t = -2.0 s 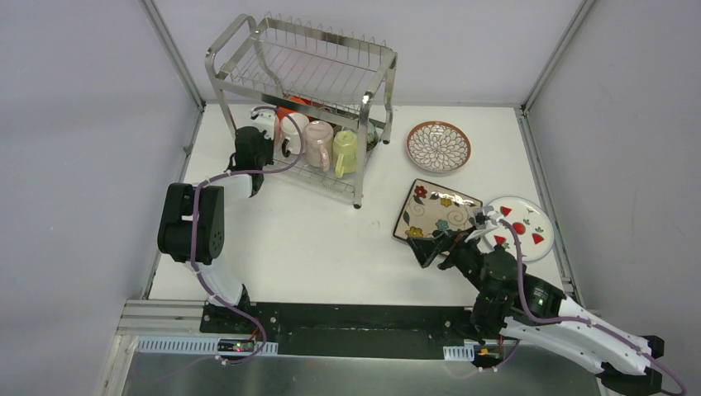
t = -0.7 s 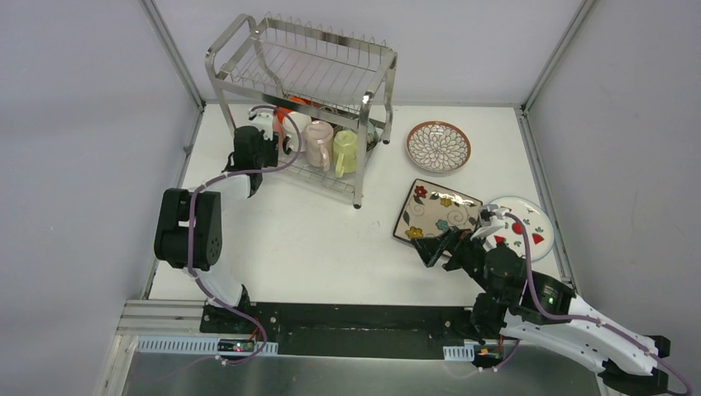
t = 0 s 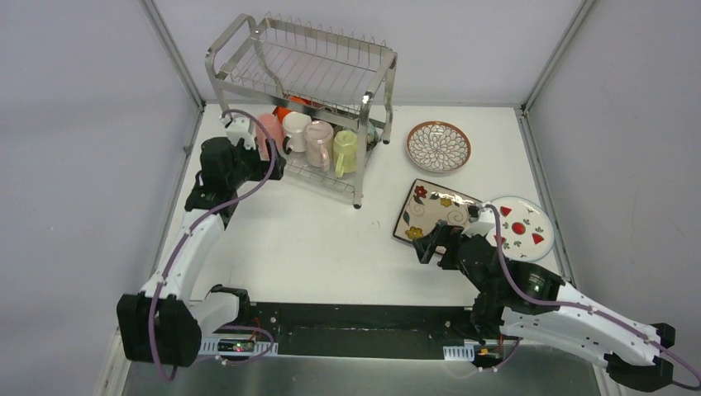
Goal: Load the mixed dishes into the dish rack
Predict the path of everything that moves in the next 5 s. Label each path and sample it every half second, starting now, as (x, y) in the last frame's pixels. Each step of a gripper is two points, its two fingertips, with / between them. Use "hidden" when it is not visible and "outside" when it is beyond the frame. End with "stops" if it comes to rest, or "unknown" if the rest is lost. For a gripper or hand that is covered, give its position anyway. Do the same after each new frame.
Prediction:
square floral plate: (438, 220) (438, 220) (438, 220) (438, 220) (437, 220) (435, 218) (428, 213) (424, 209) (422, 213) (417, 226) (399, 245)
robot's left gripper: (256, 156)/(285, 158) (267, 202)/(293, 200) (260, 208)/(287, 201) (262, 209)/(289, 203) (270, 211)/(294, 206) (270, 210)/(294, 205) (274, 210)/(296, 206) (273, 209)/(295, 205) (271, 210)/(294, 205) (282, 220)/(299, 211) (287, 226)/(303, 215)
robot's right gripper: (414, 240)/(443, 242) (411, 228)/(444, 230) (418, 214)/(446, 226) (448, 217)/(474, 236) (454, 224)/(475, 247) (446, 220)/(461, 240) (440, 227)/(449, 240) (443, 226)/(445, 229) (444, 233)/(444, 233) (442, 247)/(442, 247) (427, 265)/(427, 265)

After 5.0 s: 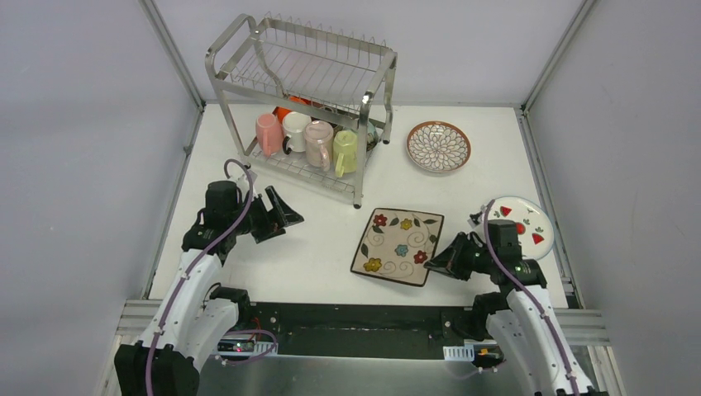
square floral plate: (398, 246) (368, 252) (359, 251) (359, 251) (358, 251) (359, 252) (359, 253) (359, 249) (357, 244) (353, 237) (349, 233)
robot's left gripper: (287, 227)/(303, 216) (290, 241)/(304, 228) (294, 247)/(308, 233) (301, 250)/(314, 237) (315, 245)/(327, 235) (325, 248)/(336, 239) (328, 255)/(338, 249) (329, 248)/(338, 243) (328, 244)/(338, 240) (328, 225)/(336, 222) (328, 228)/(335, 226)
robot's right gripper: (426, 265)/(426, 265) (399, 272)/(399, 272) (392, 262)/(398, 265) (384, 247)/(396, 250) (386, 247)/(392, 249) (386, 250)/(391, 252) (385, 249)/(389, 251) (385, 246)/(389, 248) (382, 239)/(386, 241) (377, 234)/(379, 236) (371, 237)/(373, 239)

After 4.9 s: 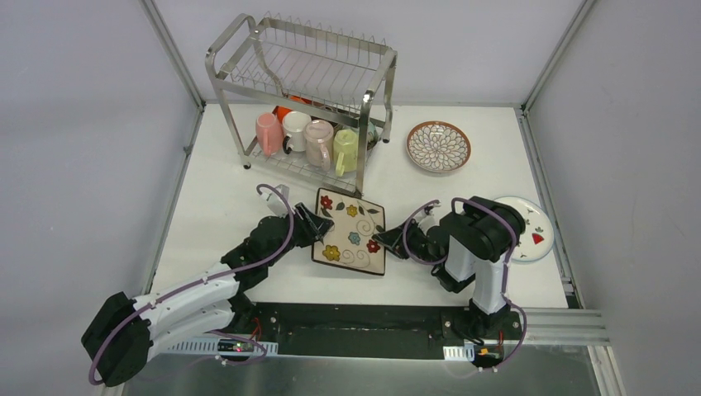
square floral plate: (349, 231) (342, 238) (333, 246) (332, 254) (331, 257) (332, 255) (330, 254) (313, 257) (290, 246) (258, 217) (235, 184)
robot's left gripper: (329, 225)/(336, 223) (319, 233)/(325, 232) (317, 236)/(324, 237) (319, 242)/(326, 244) (319, 244)/(320, 244) (321, 237)/(326, 240) (319, 236)/(319, 236) (303, 245)/(303, 245) (279, 230)/(280, 230) (239, 209)/(239, 209) (208, 169)/(209, 169)
robot's right gripper: (372, 236)/(374, 239) (361, 249)/(364, 251) (354, 260)/(357, 262) (350, 277)/(353, 278) (349, 279)/(351, 280) (350, 279)/(352, 280) (350, 279)/(352, 279) (350, 271)/(352, 272) (348, 264)/(359, 267) (374, 260)/(387, 257) (382, 267)/(400, 266)

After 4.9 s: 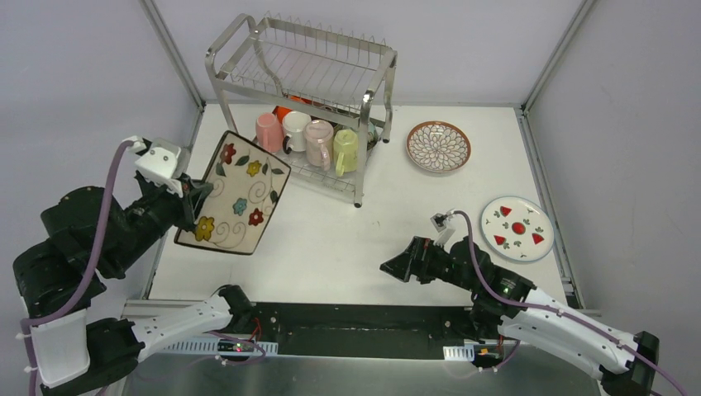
square floral plate: (233, 194) (241, 144) (250, 94) (248, 56) hidden (272, 46) (276, 46) (281, 44) (284, 42) (283, 40) (279, 38)
robot's left gripper: (213, 179)/(213, 179) (226, 122)/(226, 123) (229, 78)/(230, 78) (219, 40)/(220, 41) (265, 3)/(265, 4) outside (267, 1)/(268, 1) outside outside outside (254, 3)/(292, 19)
robot's right gripper: (381, 266)/(399, 266) (387, 265)/(405, 264) (394, 260)/(413, 259) stops

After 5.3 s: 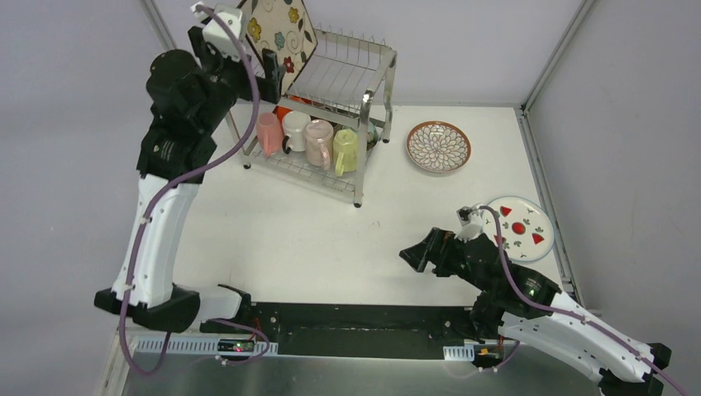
round brown-rimmed petal-pattern plate: (438, 147) (438, 147) (438, 147) (438, 147) (438, 147) (438, 147) (438, 147) (439, 150) (443, 158) (442, 184) (425, 226)
robot's left gripper: (242, 50)/(285, 64) (259, 144)/(292, 156) (277, 203)/(304, 213) (268, 206)/(297, 214) (262, 210)/(292, 215) (261, 209)/(291, 216) (261, 209)/(291, 216) (261, 209)/(291, 216) (260, 209)/(290, 216) (257, 207)/(289, 213) (270, 213)/(297, 218)
robot's right gripper: (401, 253)/(425, 254) (404, 235)/(432, 241) (414, 208)/(444, 216) (431, 180)/(448, 194) (447, 174)/(452, 184) (448, 167)/(450, 176) (447, 165)/(448, 171) (449, 172)/(449, 172) (457, 181)/(457, 181) (462, 208)/(462, 208) (452, 243)/(452, 244)

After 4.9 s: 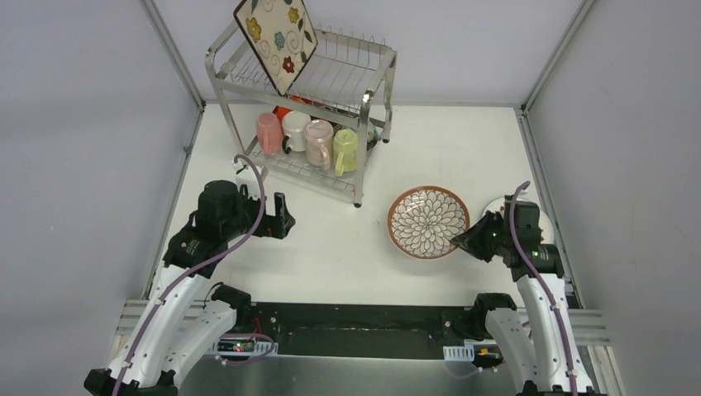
round brown-rimmed petal-pattern plate: (428, 222) (404, 250) (371, 257) (348, 252) (341, 237) (342, 236) (328, 227) (307, 188) (292, 136) (293, 78) (280, 42)
robot's left gripper: (266, 212)/(295, 218) (283, 218)/(306, 220) (300, 220)/(319, 218) (303, 227)/(319, 225) (308, 229)/(317, 228) (313, 229)/(313, 229) (299, 224)/(299, 224) (272, 184)/(272, 184) (251, 135)/(251, 136) (253, 73)/(254, 73) (238, 32)/(239, 32)
robot's right gripper: (454, 240)/(454, 240) (434, 262)/(434, 263) (402, 263)/(403, 263) (378, 254)/(378, 254) (372, 240)/(373, 240) (373, 241)/(374, 241) (367, 231)/(386, 236) (380, 234)/(400, 239) (391, 238)/(411, 241) (393, 241)/(414, 245) (394, 244)/(415, 248)

